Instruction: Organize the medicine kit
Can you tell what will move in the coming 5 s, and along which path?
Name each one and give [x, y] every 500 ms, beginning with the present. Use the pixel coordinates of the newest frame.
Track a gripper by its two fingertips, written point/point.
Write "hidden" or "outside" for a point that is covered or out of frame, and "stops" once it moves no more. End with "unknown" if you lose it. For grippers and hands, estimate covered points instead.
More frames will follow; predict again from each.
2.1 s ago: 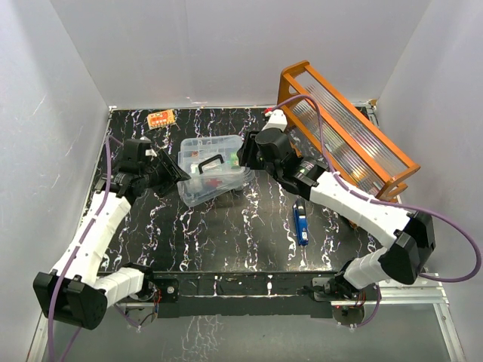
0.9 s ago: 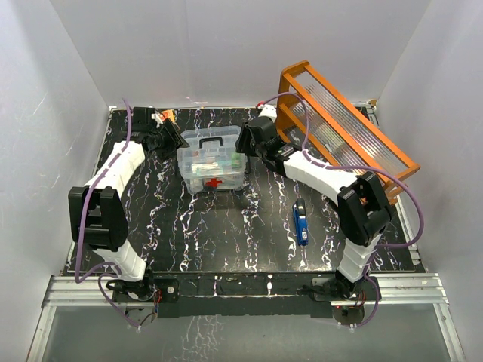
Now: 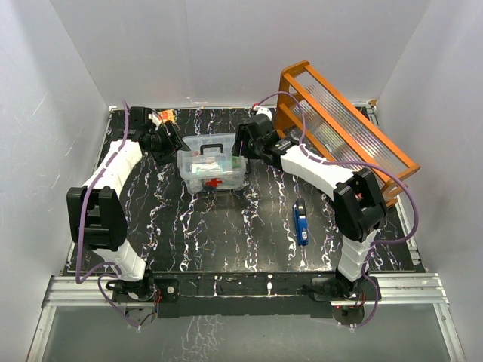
clear lid with black handle: [211, 155] [211, 155] [212, 155] [212, 156] [213, 158] [215, 166] stops
clear medicine box with red cross: [213, 167] [213, 167] [213, 167] [213, 167] [213, 169] [215, 178] stops
robot's left gripper: [177, 159]/[189, 150] [175, 159]/[187, 150] [178, 161]/[190, 151] [183, 163]/[193, 153] [184, 165]/[191, 158] [185, 178]/[191, 171] [178, 182]/[192, 170] [167, 167]/[187, 156] [171, 172]/[190, 160] [174, 177]/[192, 165] [181, 177]/[193, 168]
robot's right gripper: [234, 150]/[248, 151] [234, 149]/[250, 150] [235, 145]/[250, 147] [233, 149]/[246, 152] [236, 151]/[245, 154] [239, 161]/[247, 164] [238, 162]/[251, 164] [242, 162]/[263, 166] [238, 164]/[257, 171] [236, 165]/[253, 174] [235, 165]/[250, 175]

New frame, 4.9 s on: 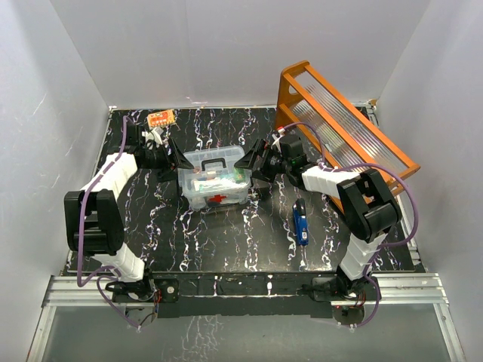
robot's left gripper: [180, 177]/[192, 168] [182, 176]/[192, 168] [182, 176]/[192, 168] [182, 177]/[194, 167] [182, 177]/[194, 167] [183, 177]/[194, 167] [182, 177]/[194, 167] [163, 168]/[182, 155] [169, 183]/[181, 165] [178, 185]/[185, 168] [174, 181]/[181, 171]
robot's right gripper: [235, 165]/[250, 175] [239, 163]/[253, 172] [243, 161]/[257, 169] [243, 161]/[254, 167] [243, 163]/[251, 166] [242, 162]/[248, 163] [240, 161]/[246, 162] [233, 149]/[250, 148] [202, 168]/[222, 159] stops

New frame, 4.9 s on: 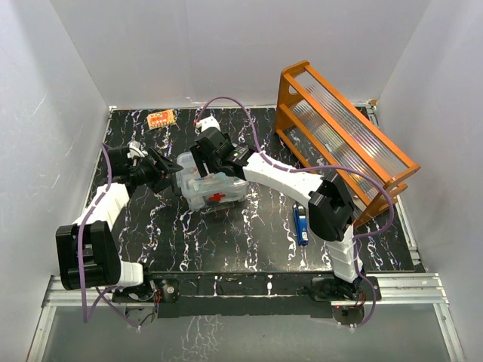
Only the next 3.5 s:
robot's left gripper: [174, 180]/[181, 168] [175, 179]/[180, 173] [176, 177]/[181, 172] [177, 176]/[181, 173] [177, 175]/[182, 172] [156, 161]/[180, 151] [134, 167]/[162, 161] [114, 171]/[145, 165]
robot's right gripper: [204, 168]/[223, 160] [205, 167]/[223, 160] [204, 166]/[222, 159] [204, 166]/[221, 159] [204, 164]/[221, 158] [226, 155]/[251, 149] [278, 159]/[312, 154] [313, 158]/[349, 156]

